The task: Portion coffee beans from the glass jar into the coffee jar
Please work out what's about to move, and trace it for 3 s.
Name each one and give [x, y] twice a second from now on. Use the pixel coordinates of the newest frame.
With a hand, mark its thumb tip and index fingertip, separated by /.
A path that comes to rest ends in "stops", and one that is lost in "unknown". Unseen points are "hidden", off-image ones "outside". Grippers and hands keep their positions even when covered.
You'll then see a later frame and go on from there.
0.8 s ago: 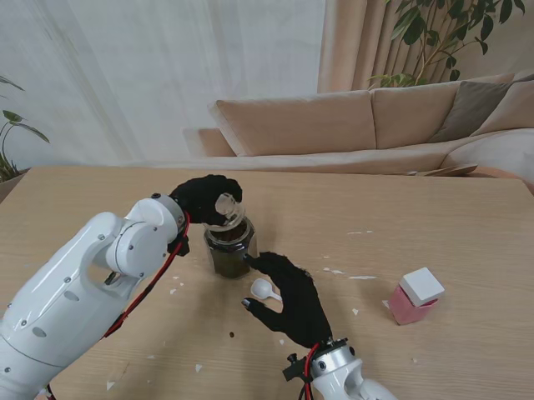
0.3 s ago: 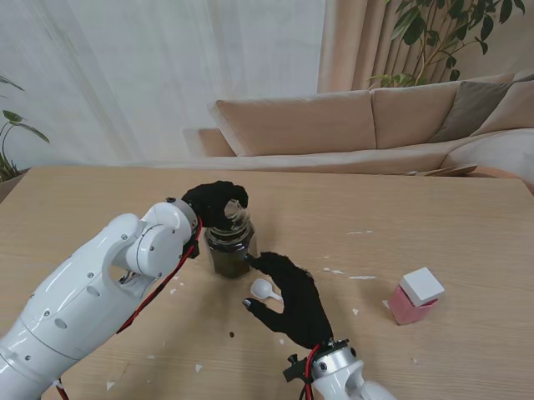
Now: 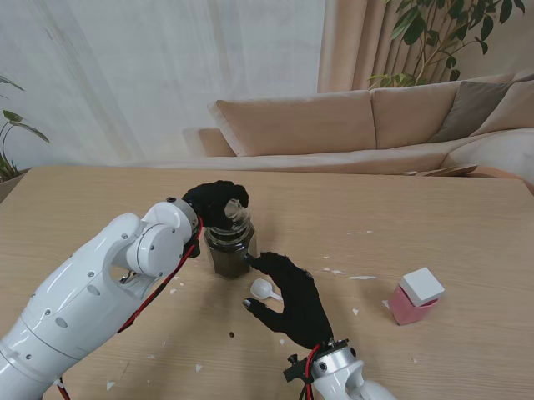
left robot hand: [233, 225]/[246, 206] [231, 229]/[245, 211] [230, 233]/[245, 213] [236, 230]/[246, 199] [217, 250]/[222, 207] [197, 289]/[198, 244] [195, 302]/[195, 260]

